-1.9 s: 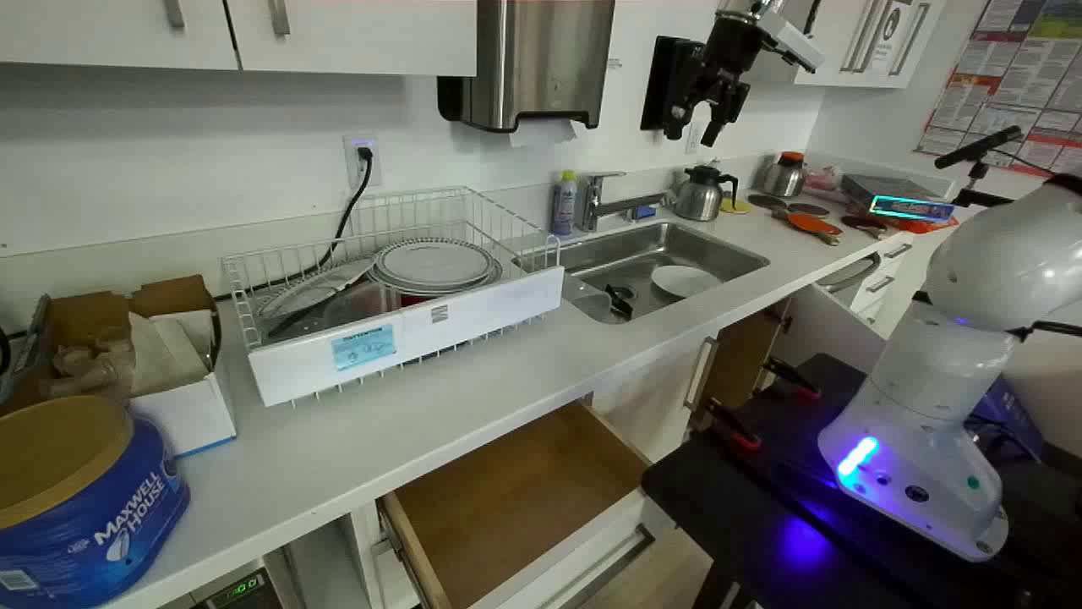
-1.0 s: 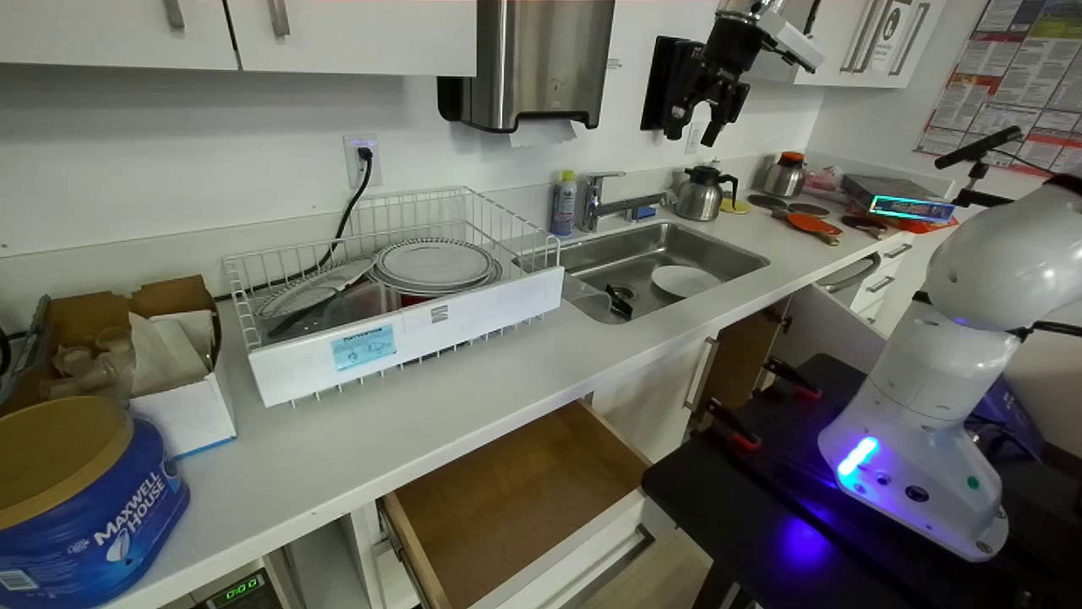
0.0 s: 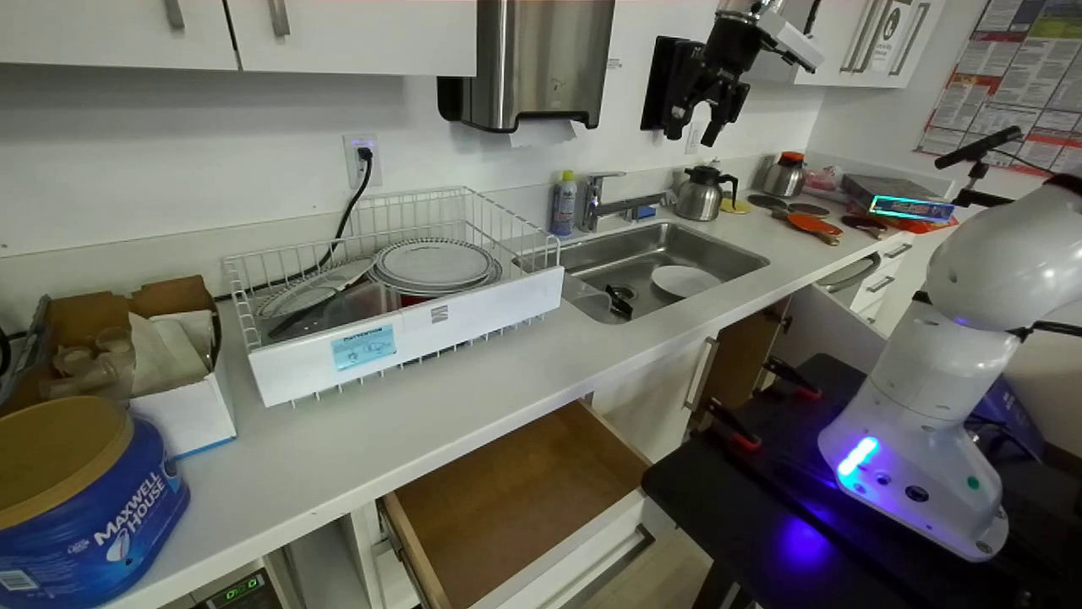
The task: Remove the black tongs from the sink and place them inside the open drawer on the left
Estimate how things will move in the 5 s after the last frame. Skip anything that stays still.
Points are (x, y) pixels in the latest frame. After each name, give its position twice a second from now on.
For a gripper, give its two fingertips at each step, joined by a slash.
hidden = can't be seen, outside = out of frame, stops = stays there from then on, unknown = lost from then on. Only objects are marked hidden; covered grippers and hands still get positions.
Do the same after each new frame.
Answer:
gripper: (703, 144)/(673, 135) (704, 147)/(674, 139) (701, 176)/(673, 177) (689, 203)/(661, 208) (683, 201)/(655, 205) (676, 237)/(650, 243) (671, 263)/(645, 269) (669, 267)/(643, 274) (660, 275)/(633, 281) (648, 288)/(621, 292) (638, 292)/(611, 294)

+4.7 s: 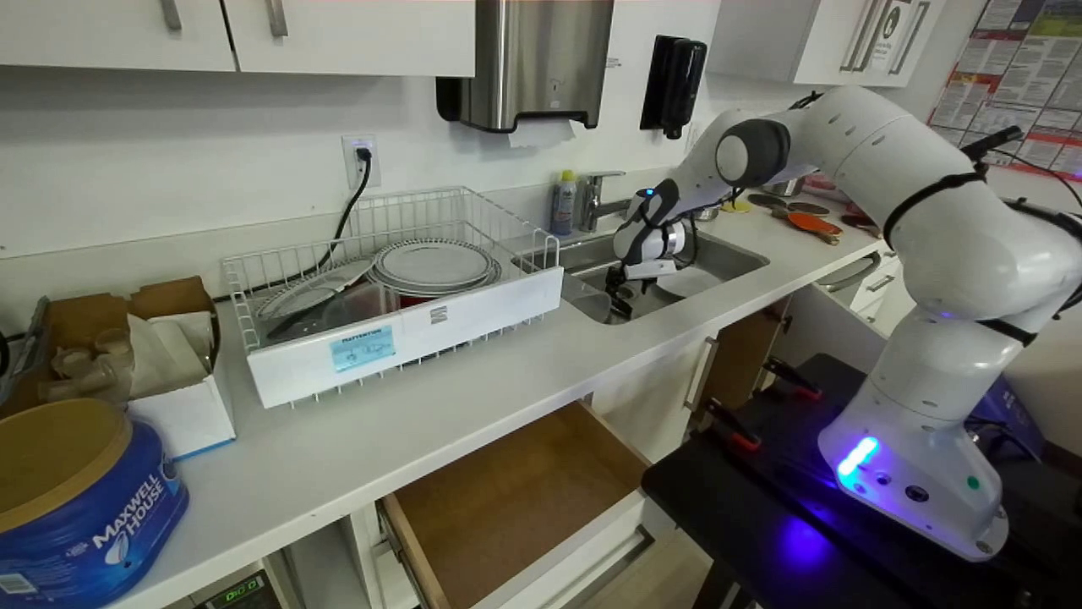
black tongs: (620, 304) (620, 304) (620, 304) (620, 304) (620, 304) (620, 304) (619, 304) (618, 296) (617, 287) (612, 255) (626, 228)
gripper: (644, 291)/(617, 294) (637, 290)/(610, 292) (629, 290)/(616, 291) (628, 287)/(614, 287) (630, 277)/(603, 277) (628, 291)/(601, 289) (623, 294)/(607, 292) (615, 295)/(614, 295) (611, 285)/(611, 285) (607, 255)/(606, 255) (622, 231)/(621, 231)

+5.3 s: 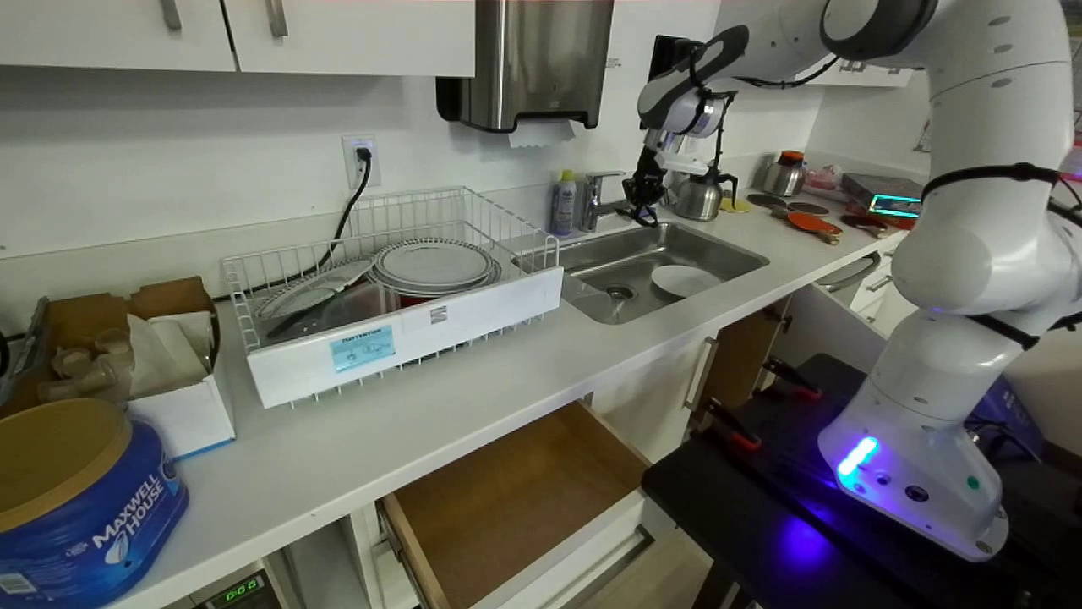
black tongs: (639, 213) (641, 213) (643, 176) (645, 150) (648, 155) (652, 159) (660, 200) (660, 287) (647, 352) (630, 379) (613, 407)
gripper: (634, 218)/(633, 218) (636, 220)/(635, 219) (625, 183)/(624, 182) (648, 147)/(648, 147) (657, 153)/(658, 152) (652, 160)/(653, 159) (671, 202)/(673, 201) (671, 308)/(673, 308) (666, 387)/(667, 387) (661, 395)/(662, 395) (621, 420)/(622, 421)

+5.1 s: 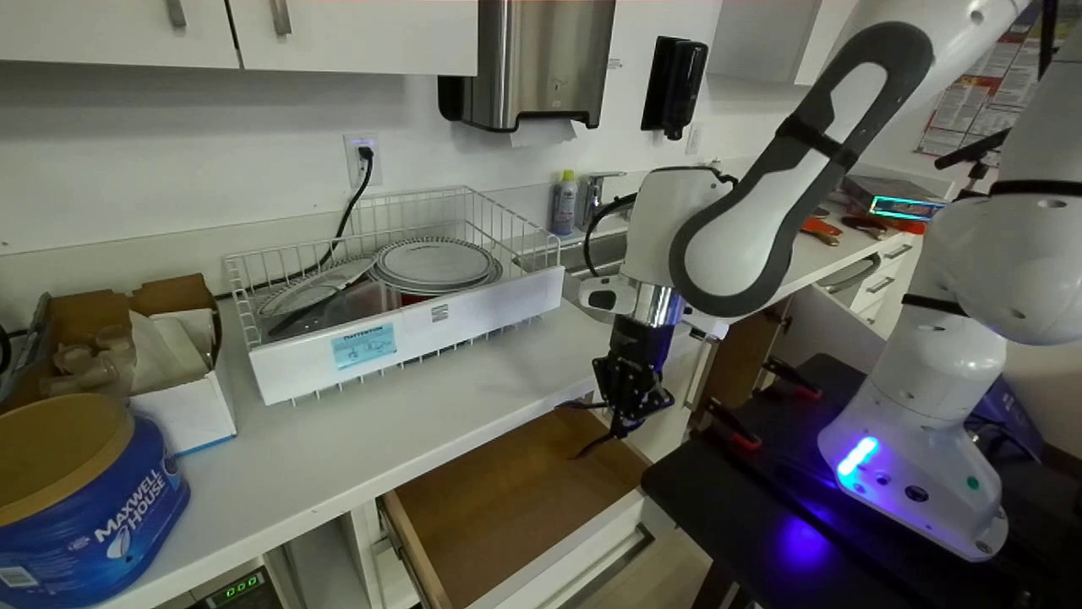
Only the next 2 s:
black tongs: (610, 420) (599, 467) (564, 488) (547, 497) (530, 505)
gripper: (617, 432)/(618, 433) (608, 476)/(609, 477) (568, 490)/(569, 492) (536, 501)/(544, 515) (522, 474)/(546, 513)

